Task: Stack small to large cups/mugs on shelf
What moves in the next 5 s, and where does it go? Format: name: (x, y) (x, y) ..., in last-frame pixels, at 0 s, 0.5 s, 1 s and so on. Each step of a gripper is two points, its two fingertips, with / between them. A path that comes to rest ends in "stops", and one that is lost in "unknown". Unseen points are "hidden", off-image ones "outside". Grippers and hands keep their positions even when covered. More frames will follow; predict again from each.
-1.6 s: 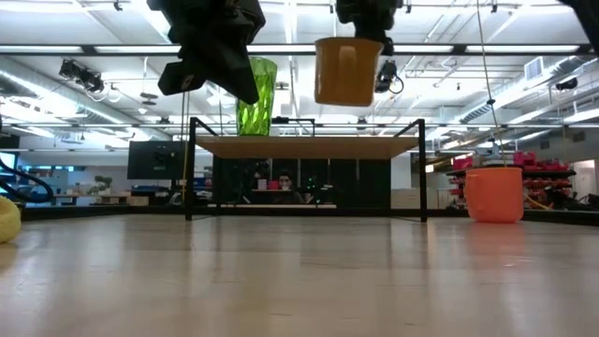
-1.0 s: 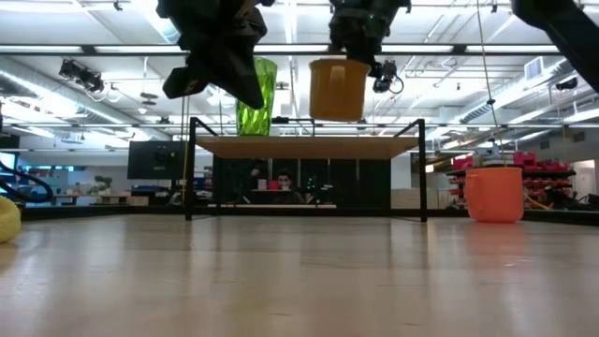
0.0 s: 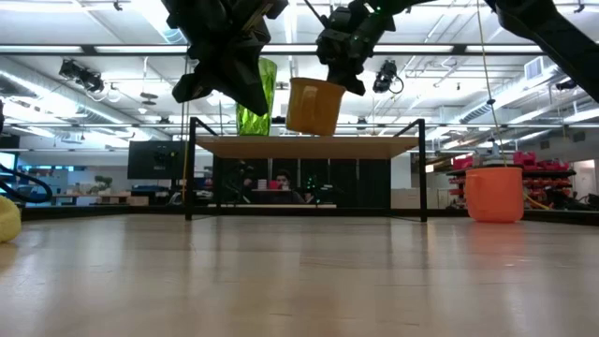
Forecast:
robot's right gripper: (322, 94)/(323, 95) (323, 96)/(323, 96) (324, 97)/(324, 98) (321, 99)/(322, 101) (319, 98)/(321, 102) (314, 99)/(319, 104) (337, 50)/(342, 56) (377, 14)/(378, 14) (351, 88)/(351, 89) (340, 104)/(340, 104) (335, 105)/(335, 105)

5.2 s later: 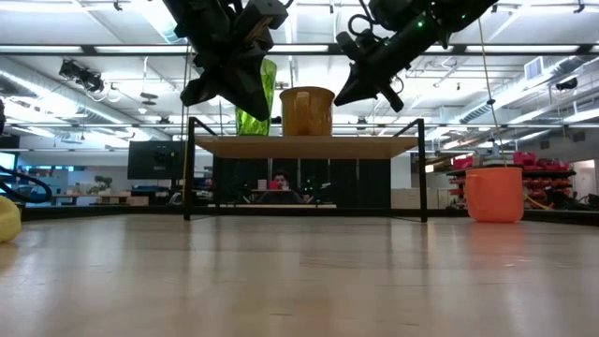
robot's left gripper: (264, 119)/(266, 118) (263, 117)/(263, 117) (263, 117)/(265, 116) (264, 116)/(265, 115) (284, 101)/(285, 100) (284, 100)/(285, 99) (272, 106)/(273, 105) (250, 123)/(251, 122) (255, 118)/(255, 117) (272, 110)/(272, 110) (272, 112)/(273, 112)
robot's right gripper: (336, 104)/(336, 104) (358, 64)/(358, 64) outside outside outside (487, 24)/(490, 27) (524, 99)/(530, 101) (492, 127)/(499, 128) (492, 142)/(498, 143) (501, 171)/(508, 172) (503, 174)/(509, 175)

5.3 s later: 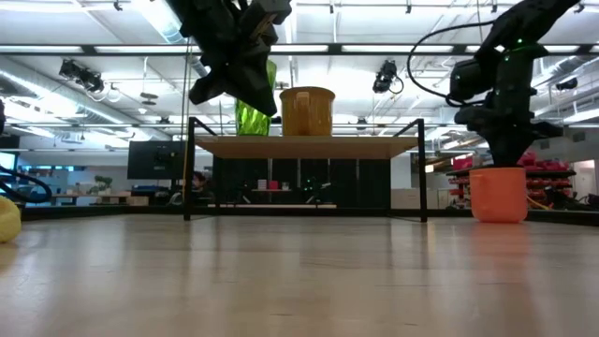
bright orange mug: (498, 195) (498, 195) (502, 194) (506, 193) stops
robot's right gripper: (500, 173)/(506, 174) (501, 171)/(506, 172) (499, 168)/(504, 170) (503, 165)/(508, 166) (507, 158)/(511, 160) (498, 144)/(503, 147) (529, 89)/(534, 91) (533, 109)/(540, 113) (505, 110)/(512, 114) (477, 115)/(479, 116) (498, 155)/(499, 155)

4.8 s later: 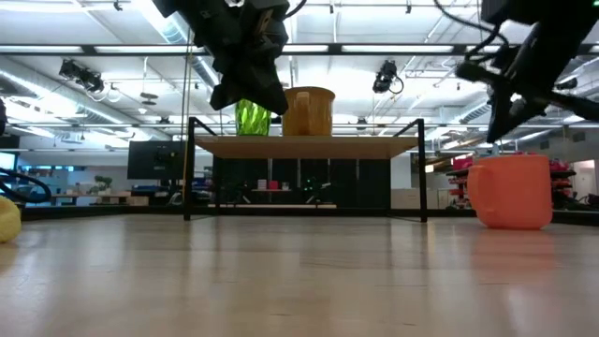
bright orange mug: (511, 192) (511, 192) (512, 192) (503, 192) (497, 192) (485, 192) (480, 192) (480, 192) (480, 192) (478, 192) (470, 187)
robot's right gripper: (490, 144)/(492, 144) (503, 156)/(503, 156) (506, 164)/(507, 164) (476, 165)/(476, 165) (472, 165)/(472, 165) (459, 160)/(459, 160) (447, 153)/(447, 153) (463, 107)/(463, 107) (494, 146)/(494, 146) (490, 164)/(490, 164) (476, 162)/(476, 162)

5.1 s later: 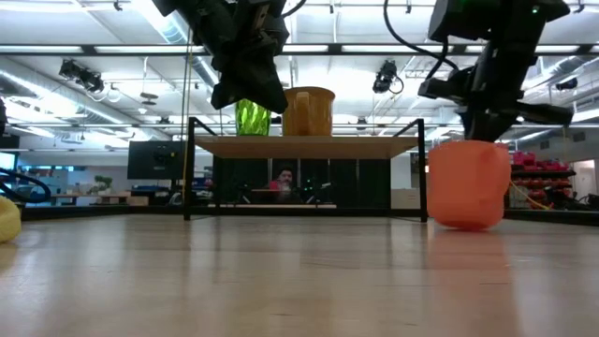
bright orange mug: (468, 185) (463, 188) (465, 188) (463, 189) (455, 189) (446, 189) (446, 189) (446, 189) (446, 189) (446, 189) (440, 189)
robot's left gripper: (281, 111)/(284, 107) (281, 112)/(284, 107) (251, 150)/(254, 148) (265, 140)/(267, 137) (265, 138)/(267, 135) (268, 152)/(270, 149) (307, 148)/(310, 142) (317, 144)/(322, 135) (316, 145)/(321, 135) (312, 148)/(318, 138) (309, 152)/(315, 141)
robot's right gripper: (470, 165)/(470, 165) (456, 157)/(456, 157) (487, 135)/(487, 135) (564, 152)/(564, 152) (494, 185)/(494, 185) (484, 177)/(484, 177) (506, 130)/(509, 132) (466, 142)/(480, 149) (474, 135)/(481, 139) (496, 155)/(497, 155) (487, 162)/(487, 162)

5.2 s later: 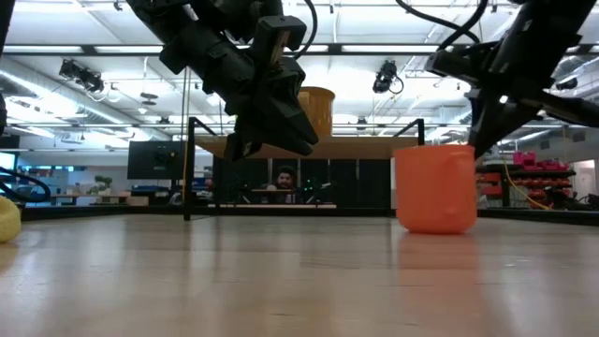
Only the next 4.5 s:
bright orange mug: (435, 189) (417, 189) (402, 188) (392, 188) (379, 188) (367, 187) stops
robot's left gripper: (308, 152)/(313, 143) (307, 154)/(312, 144) (302, 157)/(307, 147) (299, 159)/(305, 149) (299, 160)/(304, 151) (293, 164)/(298, 156) stops
robot's right gripper: (473, 160)/(473, 160) (449, 157)/(449, 157) (435, 154)/(435, 155) (419, 161)/(420, 161) (414, 164)/(414, 165) (445, 33)/(446, 34) outside (474, 99)/(487, 115) (432, 145)/(445, 165) (408, 139)/(417, 159)

